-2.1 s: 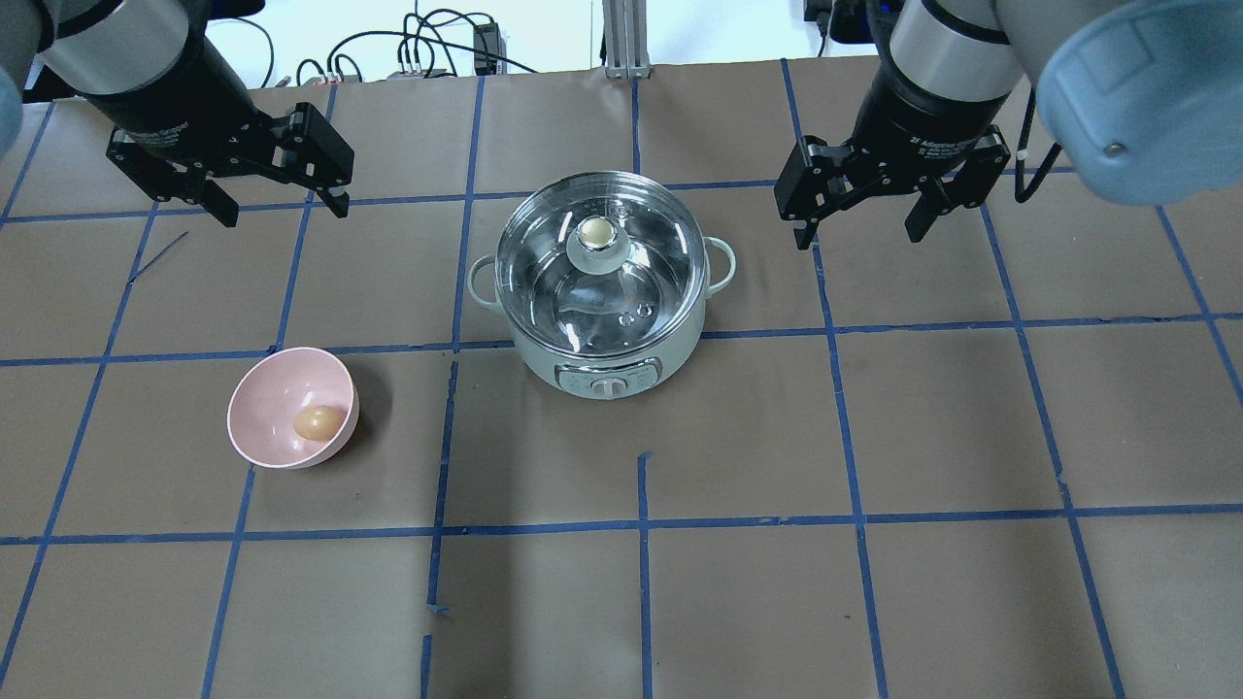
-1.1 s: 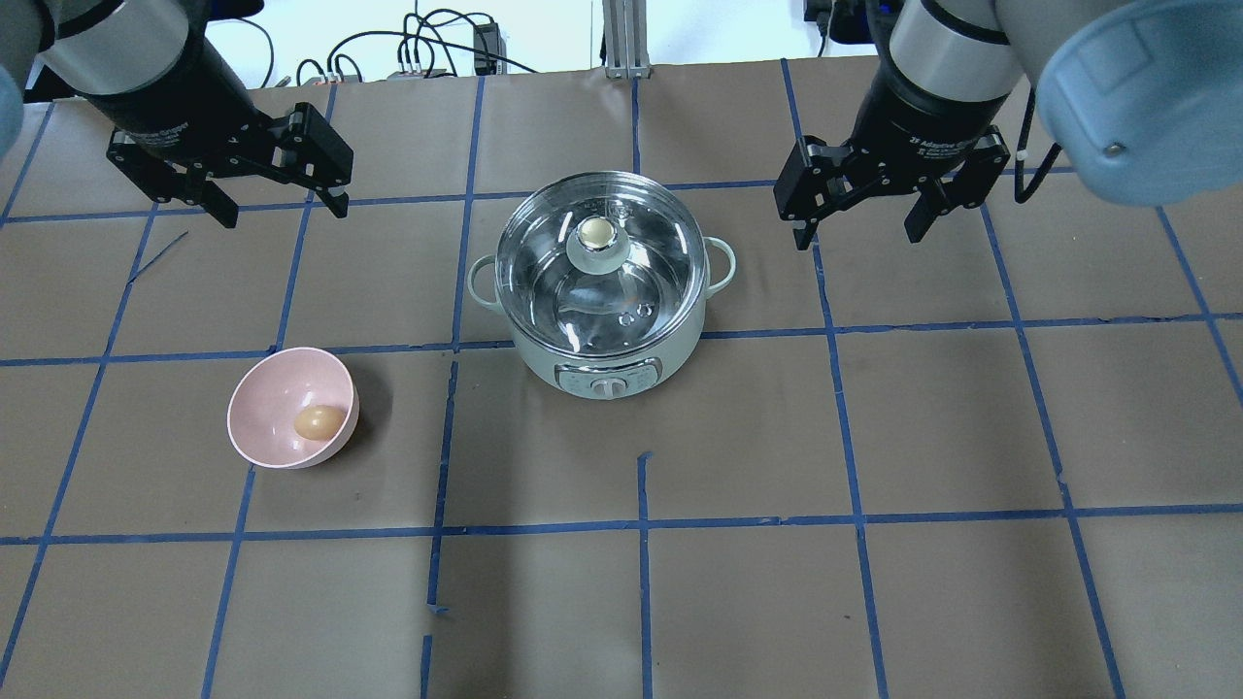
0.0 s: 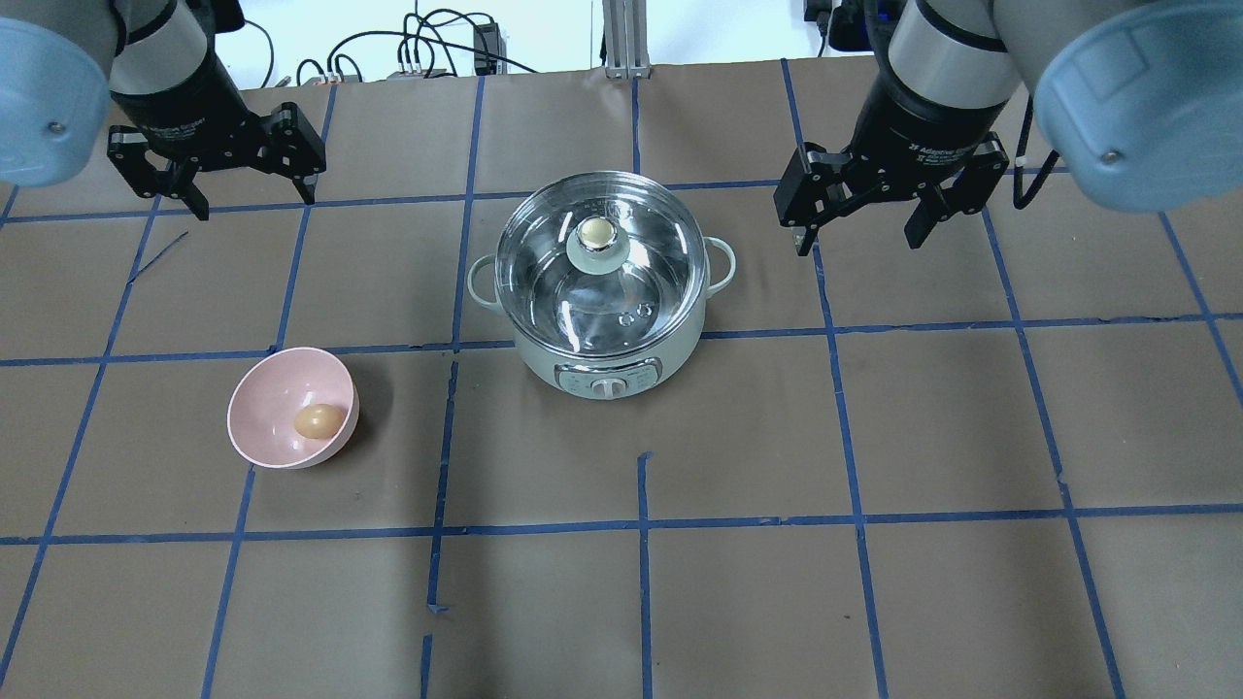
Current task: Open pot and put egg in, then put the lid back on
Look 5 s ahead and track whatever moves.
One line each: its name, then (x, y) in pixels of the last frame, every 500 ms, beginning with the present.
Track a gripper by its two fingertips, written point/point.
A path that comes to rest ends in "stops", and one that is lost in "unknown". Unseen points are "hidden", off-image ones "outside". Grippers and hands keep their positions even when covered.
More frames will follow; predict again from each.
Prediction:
robot's left gripper: (211, 213)/(308, 198) (204, 212)/(296, 191) (221, 255)/(302, 222) (233, 305)/(306, 261) (233, 371)/(299, 320) (250, 406)/(311, 353) (253, 435)/(307, 377) (260, 441)/(308, 380) (274, 442)/(314, 377) (278, 430)/(312, 366) (279, 431)/(311, 367)
robot's right gripper: (803, 248)/(906, 242) (803, 251)/(905, 245) (803, 252)/(905, 246) (802, 253)/(904, 247) (802, 254)/(903, 248) (801, 256)/(902, 250) (802, 261)/(903, 255) (802, 261)/(903, 255) (799, 247)/(898, 237) (745, 178)/(839, 165) (624, 160)/(713, 151)

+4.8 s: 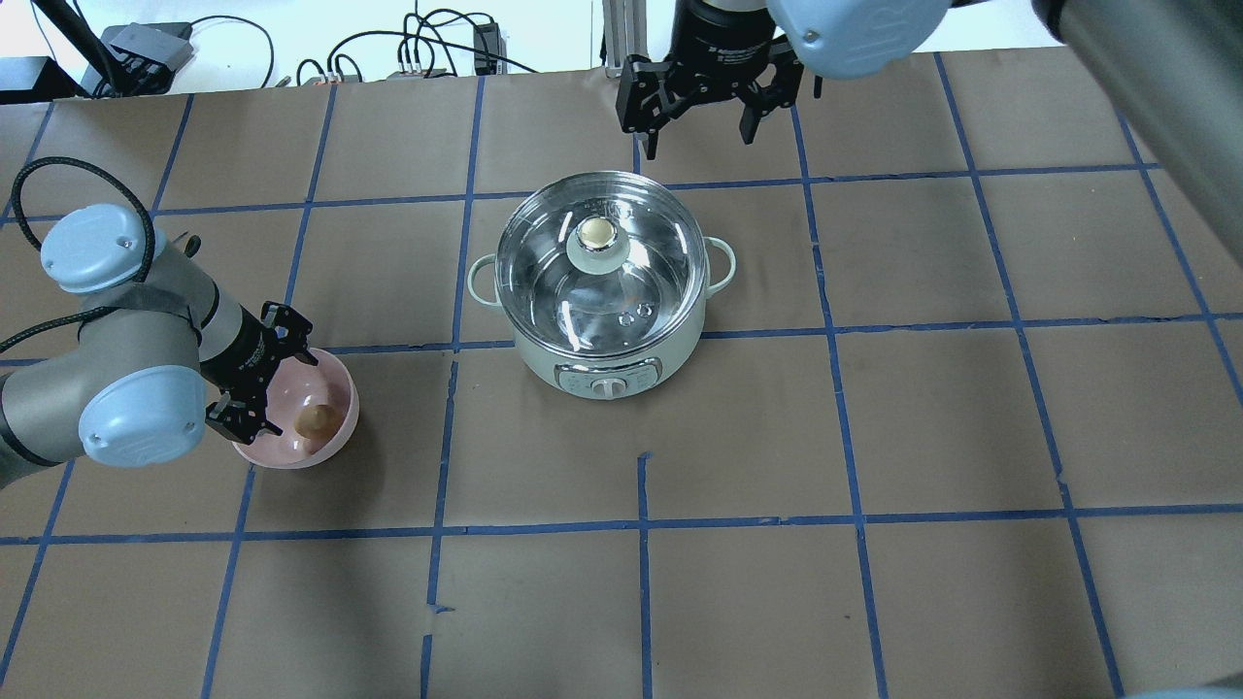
glass pot lid: (600, 262) (600, 262) (600, 262) (600, 262) (600, 262) (599, 262) (598, 261) (597, 257) (604, 246) (622, 220) (737, 208)
robot's left gripper: (278, 430)/(311, 366) (282, 434)/(313, 370) (286, 437)/(317, 374) (287, 437)/(318, 374) (292, 440)/(321, 383) (297, 439)/(322, 389) (296, 442)/(323, 391) (290, 454)/(321, 397) (295, 451)/(321, 403) (302, 442)/(319, 412) (298, 435)/(316, 405)
robot's right gripper: (658, 153)/(747, 140) (581, 195)/(667, 193) (557, 229)/(638, 227) (563, 245)/(638, 241) (562, 239)/(632, 236) (570, 243)/(637, 239) (578, 242)/(631, 239) (578, 235)/(628, 232) (580, 227)/(622, 224) (580, 201)/(625, 198) (714, 151)/(767, 156)

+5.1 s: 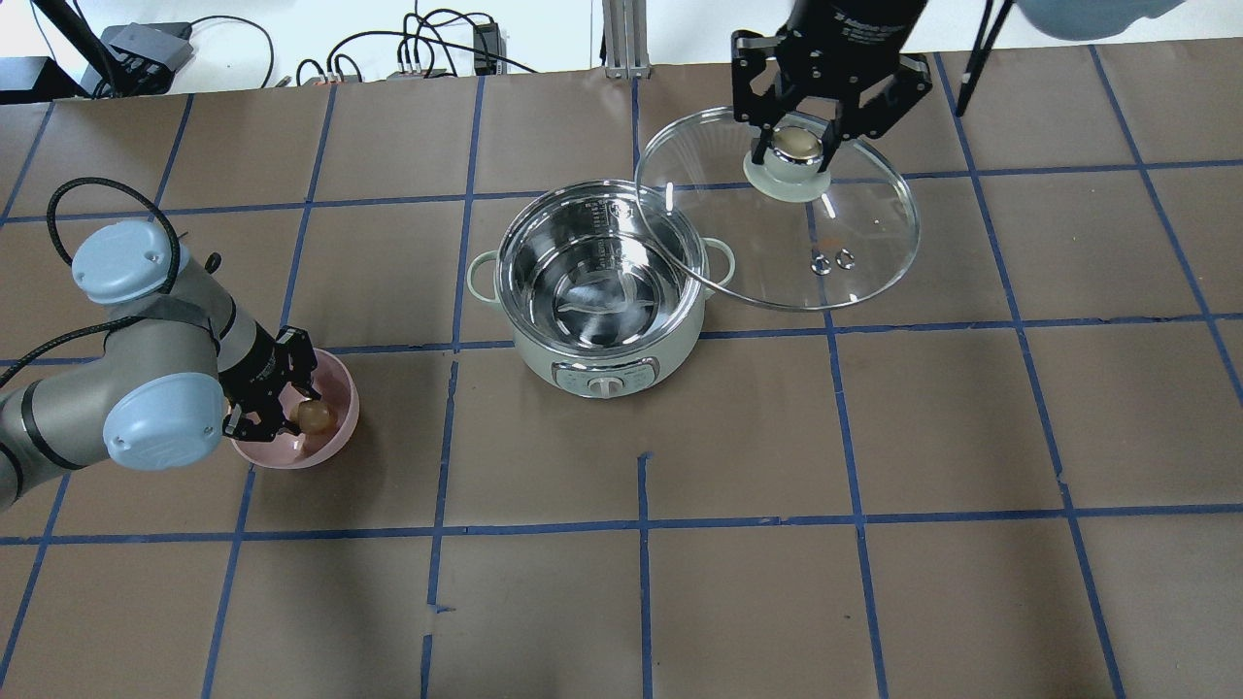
glass pot lid: (779, 208) (868, 257) (881, 267) (881, 270) (883, 273) (884, 276) stops
brown egg: (313, 415) (304, 397) (325, 350) (351, 299) (396, 280) (456, 285) (515, 289) (552, 296) stops
robot's left gripper: (297, 431)/(314, 401) (288, 410)/(306, 380) (279, 386)/(298, 354) (309, 313)/(330, 280) (392, 266)/(411, 232) (500, 250)/(515, 217) (525, 265)/(540, 233) (523, 267)/(545, 225) (479, 251)/(512, 203) (367, 259)/(424, 204) (253, 278)/(349, 232)
robot's right gripper: (751, 156)/(807, 163) (840, 206)/(898, 209) (855, 225)/(912, 223) (854, 226)/(909, 220) (857, 231)/(912, 224) (859, 233)/(914, 227) stops

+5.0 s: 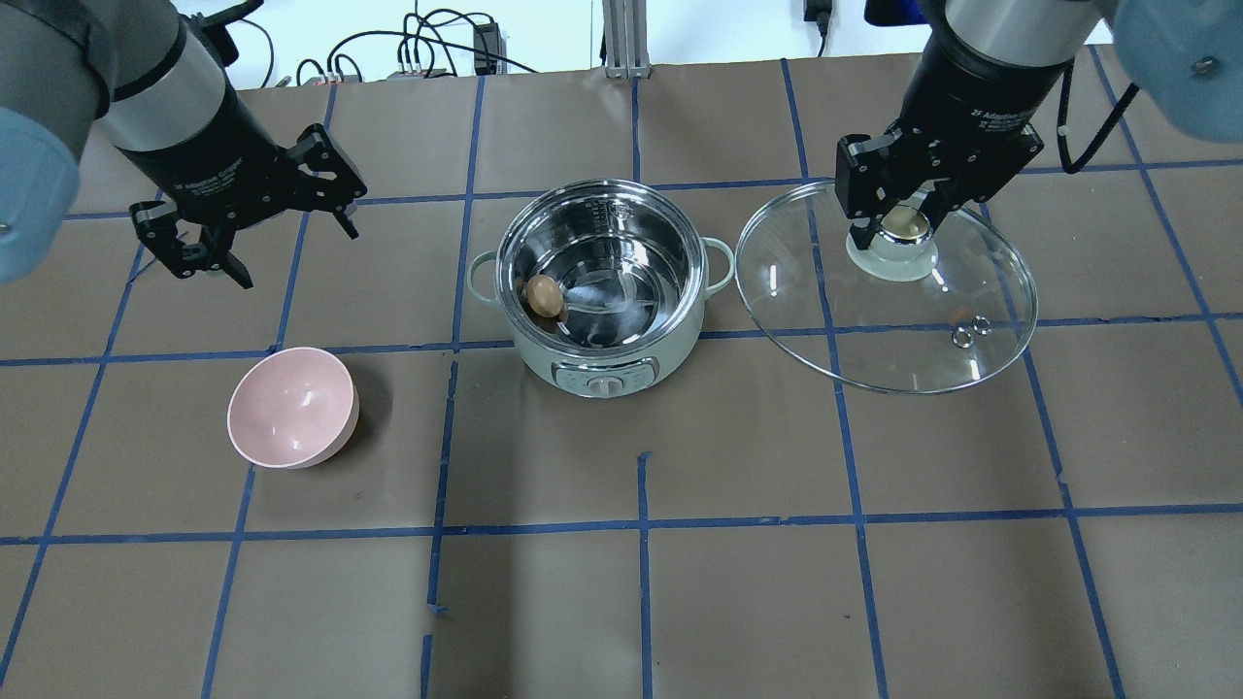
robot's left gripper: (257, 277)/(351, 231) (199, 261)/(312, 239) (223, 247)/(333, 235) (233, 243)/(339, 240) (229, 244)/(338, 238) (192, 243)/(306, 236) (190, 240)/(301, 234) (193, 240)/(303, 231) (198, 238)/(307, 226) (198, 208)/(307, 196) (197, 207)/(306, 195)

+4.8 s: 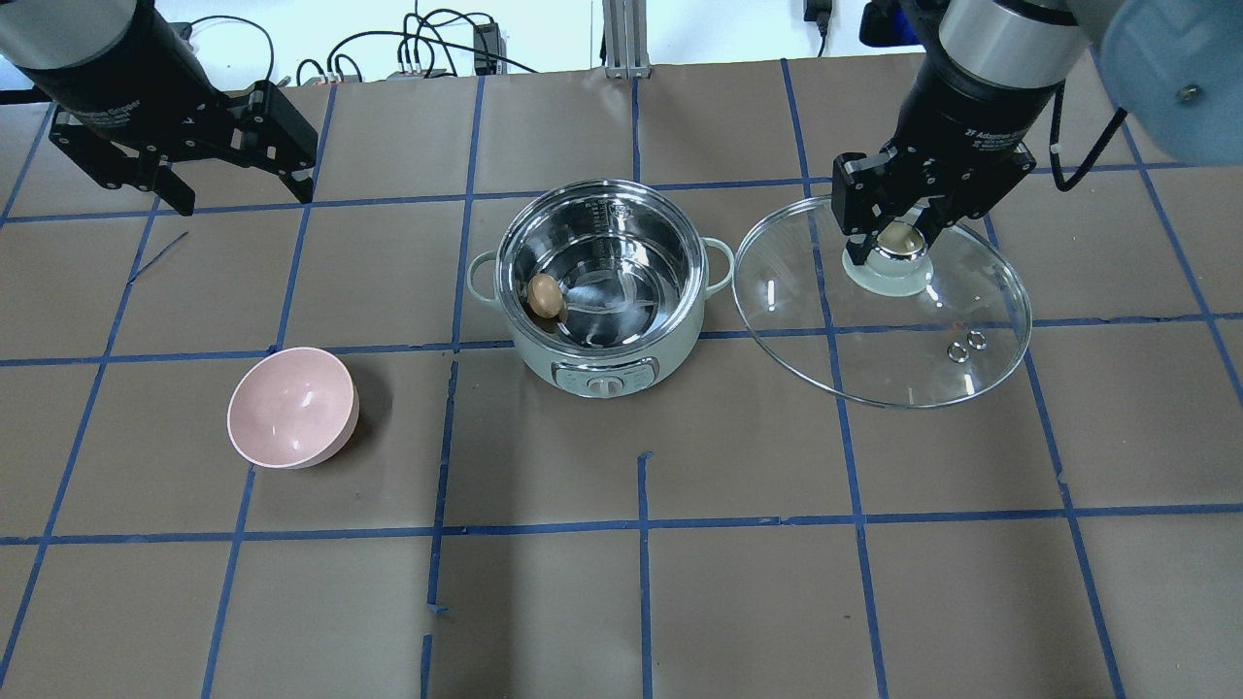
glass pot lid: (882, 299) (883, 308) (884, 310) (884, 312) (884, 313) (884, 313) (884, 313) (884, 313) (884, 311) (875, 290) (803, 256)
robot's right gripper: (856, 257)/(910, 251) (857, 265)/(911, 259) (858, 268)/(911, 262) (858, 270)/(911, 263) (858, 270)/(911, 263) (857, 270)/(911, 263) (857, 270)/(911, 263) (858, 271)/(912, 264) (859, 271)/(911, 263) (852, 257)/(905, 249) (812, 205)/(865, 197)

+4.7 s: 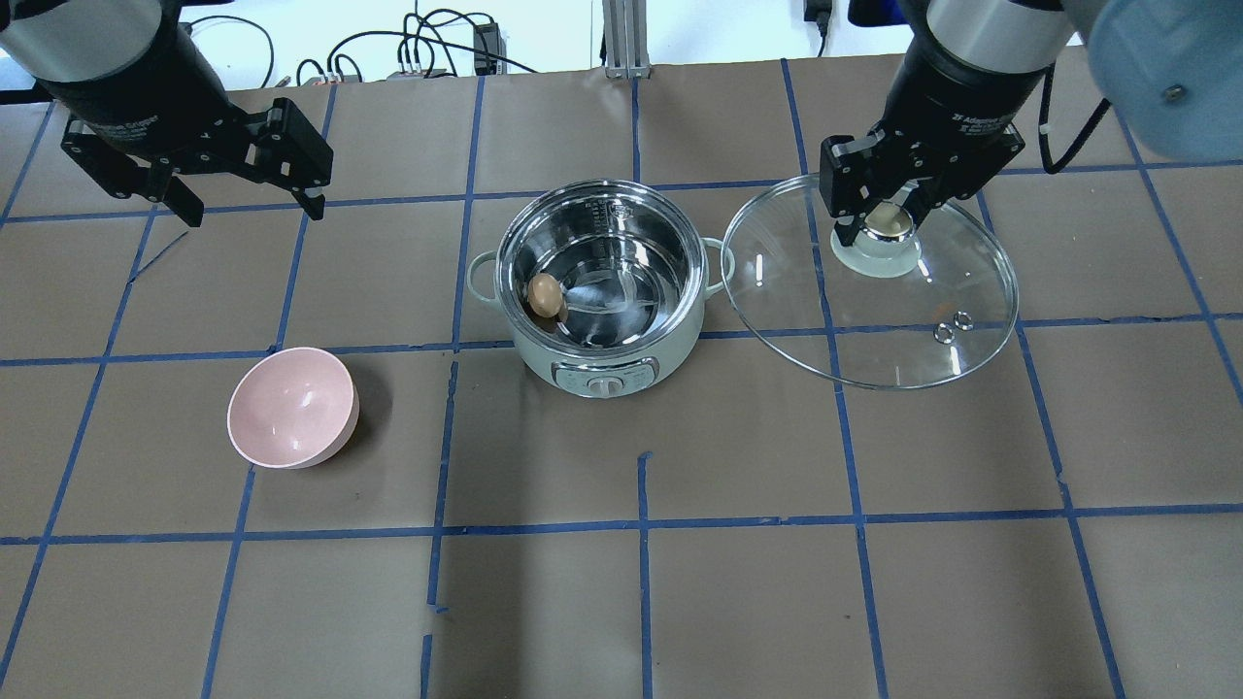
glass pot lid: (870, 280) (761, 241) (674, 218) (640, 231) (607, 245) stops
robot's right gripper: (844, 239)/(898, 232) (762, 185)/(813, 177) (639, 182)/(685, 172) (595, 207)/(638, 196) (582, 219)/(623, 208) (576, 223)/(616, 212) (577, 227)/(617, 217) (571, 225)/(628, 209) (567, 187)/(648, 166) (635, 166)/(712, 140) (741, 153)/(827, 132)

